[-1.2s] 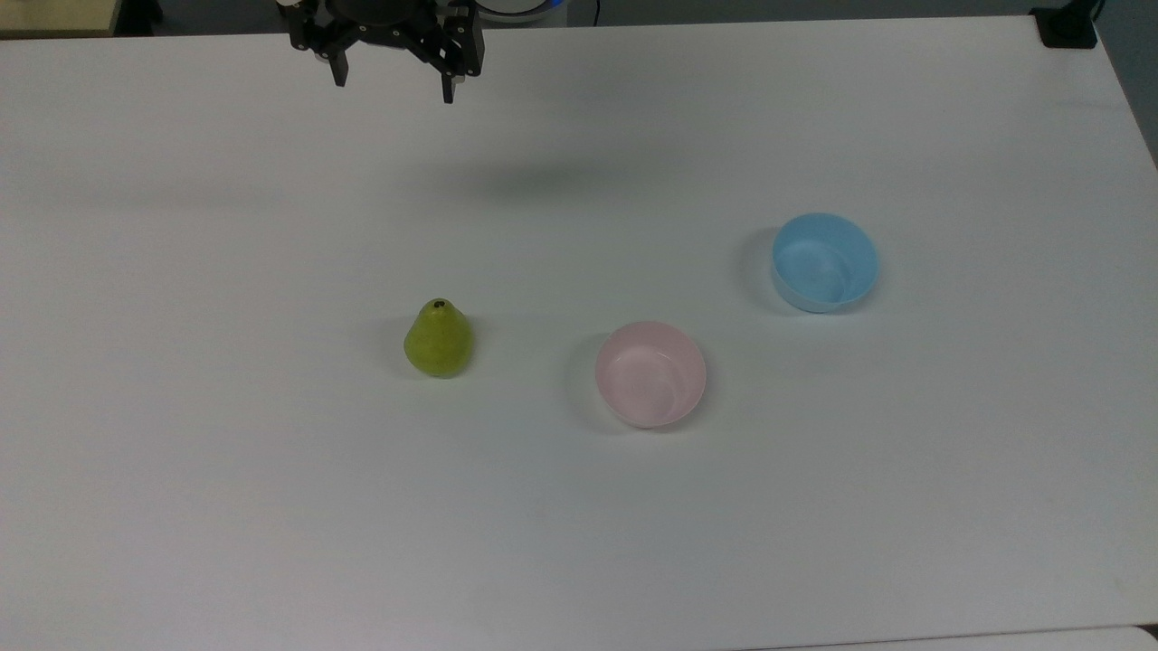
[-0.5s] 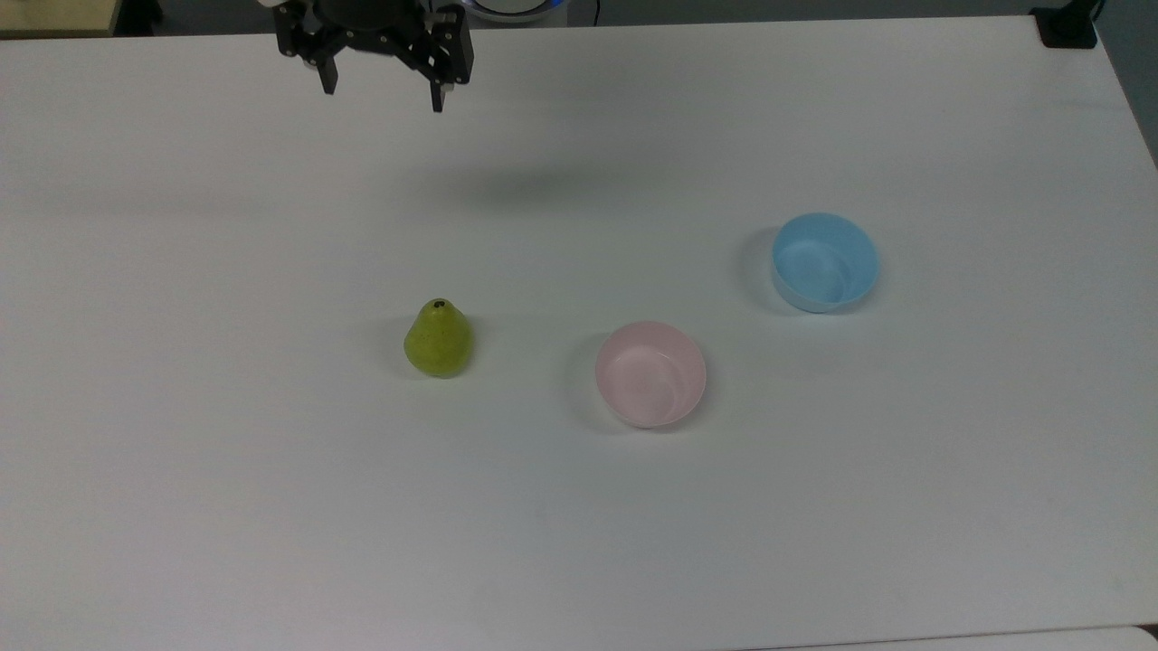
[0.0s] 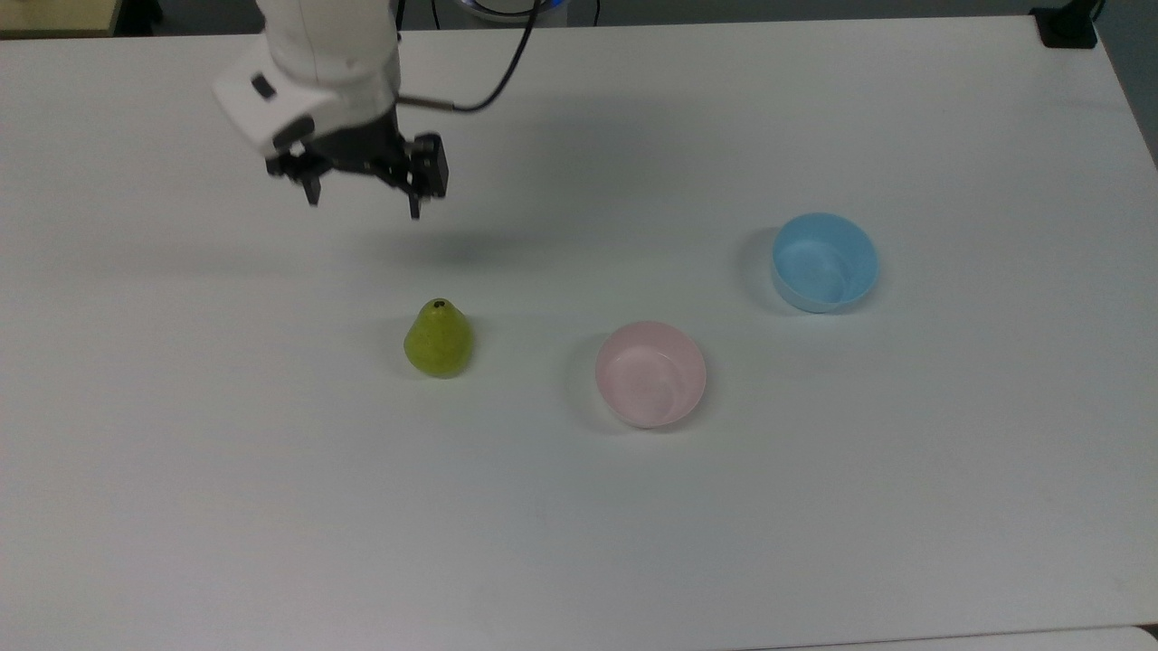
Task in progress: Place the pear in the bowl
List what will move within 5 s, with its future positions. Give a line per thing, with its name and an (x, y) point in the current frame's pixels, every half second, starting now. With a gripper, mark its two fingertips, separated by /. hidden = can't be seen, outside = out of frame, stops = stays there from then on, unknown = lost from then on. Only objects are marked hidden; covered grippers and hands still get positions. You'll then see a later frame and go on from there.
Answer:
green pear: (438, 340) (438, 340) (442, 340) (441, 337) (451, 324) (526, 307) (635, 327) (651, 362) (646, 380) stops
gripper: (320, 192)/(412, 205) (382, 298)/(466, 303) (412, 336)/(493, 341) (414, 341)/(470, 345) (411, 318)/(469, 323) (480, 309)/(541, 313) (623, 334)/(681, 340) (625, 363)/(679, 370) (610, 363)/(695, 374) (528, 279)/(622, 293) (360, 132)/(458, 139)

